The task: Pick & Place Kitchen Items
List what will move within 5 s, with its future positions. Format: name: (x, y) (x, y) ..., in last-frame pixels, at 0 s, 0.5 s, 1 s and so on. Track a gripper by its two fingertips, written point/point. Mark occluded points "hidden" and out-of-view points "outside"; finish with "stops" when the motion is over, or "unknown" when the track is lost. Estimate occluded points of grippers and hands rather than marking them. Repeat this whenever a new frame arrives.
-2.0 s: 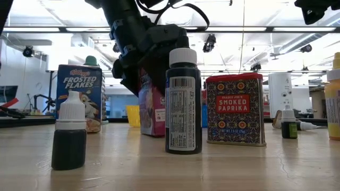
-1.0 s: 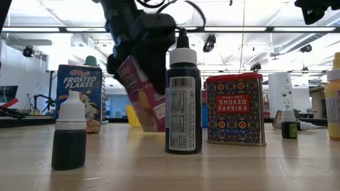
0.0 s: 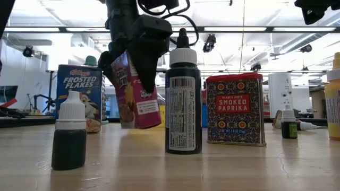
purple Raisin Bran cereal box: (135, 89) (137, 90) (136, 92) (135, 94) (135, 94) (136, 93) (136, 94) (136, 95) (135, 96) stops
robot's left gripper: (131, 101)/(152, 90) (133, 97)/(156, 87) (137, 97)/(150, 89) (129, 99)/(148, 94) (132, 96)/(150, 90) (131, 95)/(148, 89) (132, 96)/(149, 89) (134, 95)/(151, 86) (132, 98)/(151, 90) (135, 98)/(154, 88) (130, 98)/(154, 90)

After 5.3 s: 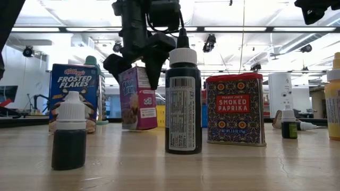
purple Raisin Bran cereal box: (138, 99) (143, 98) (134, 99) (138, 92) (136, 95) (135, 99) (134, 99) (133, 99) (134, 98) (131, 99) (132, 100)
robot's left gripper: (131, 97)/(155, 89) (135, 98)/(159, 87) (125, 97)/(151, 89) (128, 92)/(155, 82) (125, 96)/(149, 83) (129, 95)/(156, 84) (130, 94)/(157, 83) (124, 92)/(153, 83) (127, 88)/(154, 75) (121, 90)/(149, 80) (122, 91)/(151, 82)

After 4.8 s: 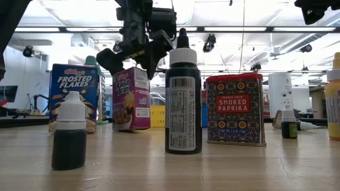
purple Raisin Bran cereal box: (131, 99) (133, 101) (138, 101) stops
robot's left gripper: (120, 90)/(149, 81) (118, 91)/(148, 85) (126, 92)/(156, 86) (136, 90)/(163, 78) (129, 87)/(157, 78) (131, 84)/(159, 75) (133, 53)/(151, 35) (147, 34)/(140, 17) (138, 40)/(125, 32) (132, 48)/(119, 43) (133, 63)/(122, 57)

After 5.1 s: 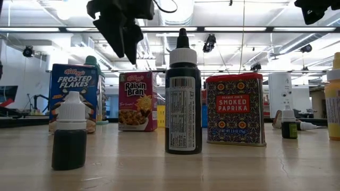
purple Raisin Bran cereal box: (138, 101) (138, 101) (138, 101) (138, 101) (138, 101) (138, 101) (138, 101) (138, 101) (138, 101) (138, 101) (148, 83)
robot's left gripper: (135, 63)/(124, 58) (140, 73)/(126, 69) (141, 75)/(127, 70) (147, 86)/(135, 84) (140, 89)/(127, 87) (134, 89)/(123, 87) (134, 84)/(122, 80) (133, 87)/(122, 83) (134, 85)/(125, 82) (133, 85)/(126, 82) (133, 84)/(130, 80)

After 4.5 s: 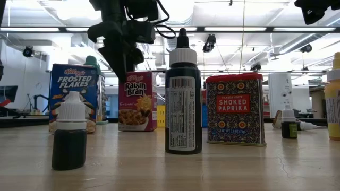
purple Raisin Bran cereal box: (138, 101) (148, 83) (158, 65) (164, 56) (162, 61) (157, 60) (160, 58) (165, 58) (167, 58) (166, 59) (164, 74)
robot's left gripper: (133, 85)/(126, 82) (133, 84)/(130, 80) (141, 57)/(144, 50) (153, 40)/(162, 35) (156, 54)/(165, 50) (145, 48)/(155, 45) (150, 48)/(160, 45) (154, 49)/(164, 45) (157, 48)/(166, 44) (157, 49)/(166, 44) (156, 65)/(165, 61)

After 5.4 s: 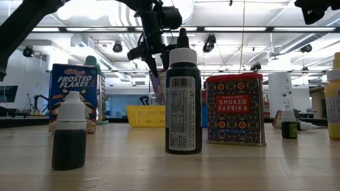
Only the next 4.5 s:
purple Raisin Bran cereal box: (162, 87) (166, 91) (169, 95) (171, 97) hidden hidden hidden hidden hidden hidden
robot's left gripper: (155, 76)/(164, 73) (160, 88)/(169, 85) (164, 95)/(173, 93) (165, 94)/(175, 91) (164, 92)/(179, 86) (172, 71)/(188, 64) (153, 43)/(172, 38) (151, 38)/(168, 35) (144, 47)/(156, 48) (126, 24)/(134, 26)

